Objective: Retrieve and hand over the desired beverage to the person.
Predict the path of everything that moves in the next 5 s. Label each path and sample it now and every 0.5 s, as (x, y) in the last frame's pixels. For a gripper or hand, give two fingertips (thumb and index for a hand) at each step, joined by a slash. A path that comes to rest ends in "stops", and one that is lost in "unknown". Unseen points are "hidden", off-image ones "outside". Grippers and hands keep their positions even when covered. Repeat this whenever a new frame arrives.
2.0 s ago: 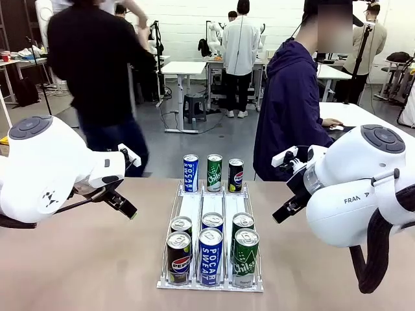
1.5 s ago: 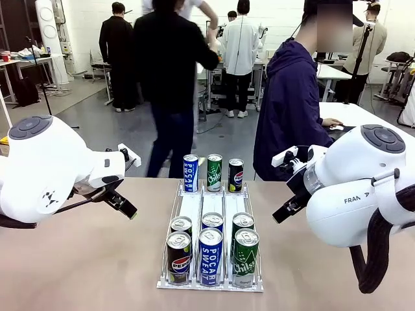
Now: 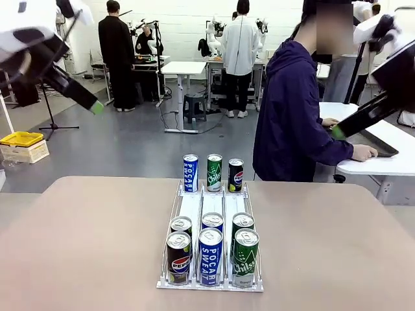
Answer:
black serving tray: (359, 141) (357, 136) (350, 129) (339, 129) (328, 130) (305, 130) (244, 129) (222, 127) (215, 128) (211, 129) (208, 130)
hand on the left: (377, 152)/(374, 157) (376, 147)/(372, 151) (366, 137)/(362, 142) (342, 134)/(339, 140) (308, 130)/(308, 138) (266, 126)/(268, 135) (198, 119)/(200, 126) (178, 118)/(182, 125) (165, 119)/(171, 124) (158, 121)/(164, 126) (154, 125)/(160, 129)
hand on the right: (331, 125)/(340, 124) (329, 121)/(339, 120) (326, 115)/(337, 115) (331, 115)/(338, 117) (343, 119)/(342, 122) (339, 126)/(333, 130) (286, 129)/(281, 133) (269, 126)/(267, 132) (265, 130)/(265, 136) (263, 128)/(263, 135) (259, 126)/(257, 132)
robot's left gripper: (99, 113)/(72, 92) (99, 114)/(73, 94) (31, 91)/(37, 95) outside outside stops
robot's right gripper: (368, 113)/(335, 133) (377, 109)/(343, 130) (410, 134)/(395, 132) outside outside stops

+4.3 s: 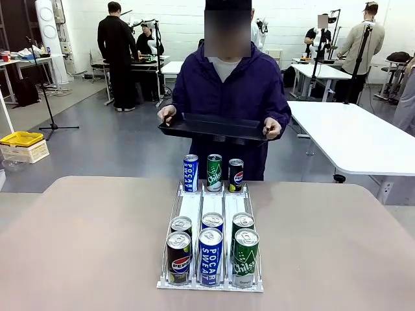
black Pepsi can: (235, 176) (235, 176) (235, 176) (235, 176) (235, 176) (236, 171) (237, 151) (239, 130) (241, 113) (241, 113) (238, 139)
hand on the left: (161, 119)/(168, 124) (154, 125)/(159, 129) (155, 126)/(161, 130) (158, 127)/(164, 130) (162, 128)/(168, 130) (165, 128)/(171, 131) stops
hand on the right: (267, 130)/(267, 137) (259, 126)/(257, 132) (259, 126)/(257, 132) (259, 126)/(257, 132) (255, 131)/(258, 137) (249, 134)/(256, 141) (245, 120)/(251, 127) (241, 106)/(246, 114) (237, 95)/(243, 104) (237, 95)/(243, 104) (234, 123)/(241, 132)

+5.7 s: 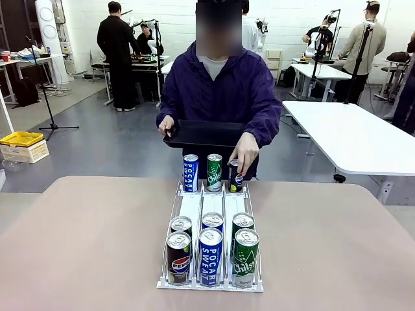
hand on the right: (230, 162)/(239, 172) (259, 132)/(260, 148) (248, 133)/(253, 141) (248, 132)/(253, 140) (252, 129)/(257, 137) (254, 126)/(261, 134) stops
robot's left gripper: outside outside outside (108, 167)/(72, 168) (152, 185)/(110, 192) (146, 185)/(103, 192) (162, 205)/(119, 207) (177, 236)/(137, 236) (192, 236)/(154, 234) (193, 244)/(156, 240) (194, 242)/(157, 238)

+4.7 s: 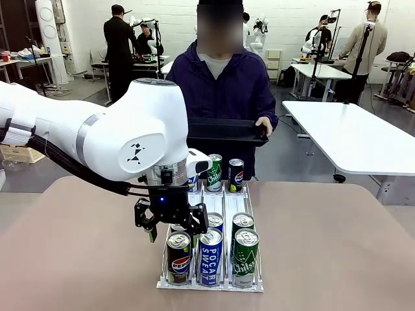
black serving tray: (217, 132) (217, 132) (217, 132) (217, 132) (217, 132) (218, 130) (218, 128) (215, 131) (211, 146) (210, 160) (210, 160)
black Pepsi can: (179, 259) (179, 259) (178, 258) (176, 258) (176, 258) (167, 200) (175, 151) (198, 132) (201, 132) (201, 132) (197, 129)
black Pepsi can: (182, 242) (182, 242) (181, 242) (181, 242) (181, 242) (179, 252) (178, 259) stops
hand on the left: outside outside outside outside outside outside (165, 123)/(170, 127) (158, 124)/(164, 131) (146, 135)/(153, 147) (140, 147)/(148, 162) (140, 148)/(147, 163)
hand on the right: (256, 124)/(263, 133) (256, 124)/(263, 133) (256, 124)/(263, 133) (256, 124)/(263, 133) (256, 124)/(263, 133) (261, 123)/(265, 132) (265, 120)/(266, 131) (269, 121)/(267, 135) (273, 133)/(270, 151) (275, 144)/(271, 165) (275, 144)/(271, 165)
robot's left gripper: (194, 245)/(157, 240) (194, 241)/(156, 238) (192, 244)/(155, 241) (180, 246)/(170, 245) (176, 248)/(175, 248) (174, 206)/(146, 203) (191, 130)/(162, 128) (214, 116)/(188, 116) stops

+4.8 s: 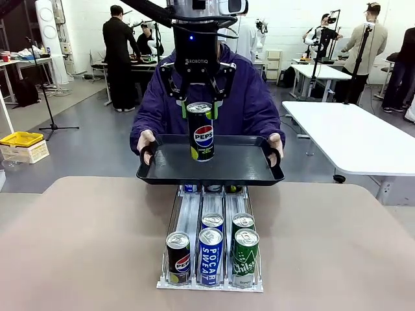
black serving tray: (210, 160) (209, 160) (209, 158) (209, 157) (210, 157) (211, 157) (211, 157) (213, 151) (215, 143) (216, 136) (217, 136)
black Pepsi can: (201, 132) (191, 126) (175, 130) (175, 138) (177, 140) (178, 140) (179, 140) (183, 135) (188, 129) (192, 124) (194, 125)
hand on the left: (140, 148)/(148, 163) (139, 148)/(147, 163) (140, 145)/(148, 160) (141, 143)/(148, 159) (142, 143)/(149, 158) (143, 142)/(150, 158) (144, 142)/(151, 158) (150, 138)/(157, 151) (158, 133)/(164, 143) (166, 128)/(172, 136) (168, 130)/(174, 137)
hand on the right: (275, 144)/(272, 165) (274, 144)/(271, 165) (275, 145)/(272, 164) (275, 145)/(272, 163) (275, 144)/(272, 163) (276, 144)/(272, 163) (276, 144)/(273, 163) (272, 140)/(270, 156) (267, 135)/(267, 149) (261, 130)/(263, 141) (260, 130)/(262, 141)
robot's left gripper: (214, 118)/(188, 117) (202, 114)/(180, 113) (182, 119)/(163, 117) (185, 129)/(167, 128) (187, 136)/(169, 134) (189, 134)/(166, 132) (192, 131)/(163, 128) (188, 113)/(158, 108) (136, 123)/(108, 116) (113, 137)/(89, 133) (115, 136)/(91, 132)

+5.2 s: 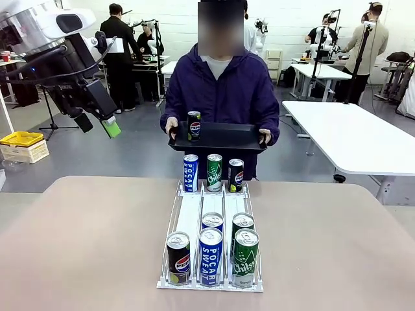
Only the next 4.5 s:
blue Pocari Sweat can: (191, 174) (191, 174) (191, 174) (191, 174) (191, 174) (191, 161) (192, 129) (193, 128) (193, 148) (192, 168)
hand on the left: (168, 131)/(174, 138) (167, 132)/(174, 136) (174, 124)/(171, 134) (187, 133)/(175, 144) (200, 154)/(184, 162) (199, 144)/(185, 151) (201, 110)/(186, 116) (201, 108)/(187, 115) (200, 130)/(187, 137) (200, 151)/(186, 159)
robot's left gripper: (115, 135)/(90, 131) (115, 135)/(91, 131) (65, 105)/(52, 109) (37, 94)/(35, 105) stops

